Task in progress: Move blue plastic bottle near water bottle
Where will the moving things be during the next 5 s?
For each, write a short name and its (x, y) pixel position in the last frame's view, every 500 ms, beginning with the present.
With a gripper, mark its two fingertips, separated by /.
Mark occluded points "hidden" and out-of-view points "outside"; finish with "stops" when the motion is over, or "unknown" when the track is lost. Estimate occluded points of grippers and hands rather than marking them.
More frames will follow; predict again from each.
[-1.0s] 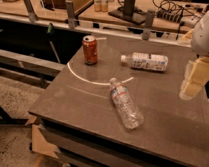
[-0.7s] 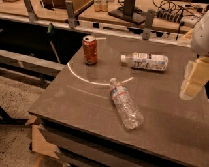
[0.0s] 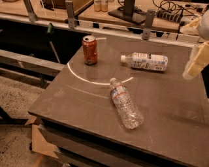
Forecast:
plastic bottle with blue and white label: (146, 62) (146, 62) (146, 62) (146, 62) (146, 62) (156, 66) (166, 75) (163, 86) (161, 92) (160, 93) (161, 94)
robot gripper: (186, 77)/(181, 30) (175, 76)/(175, 37) (164, 74)/(169, 43) (156, 74)/(158, 48) (153, 70)/(153, 53) (166, 68)/(164, 56) (176, 78)/(173, 64) (175, 91)/(171, 75) (173, 97)/(168, 81) (172, 98)/(167, 82) (181, 101)/(174, 69)

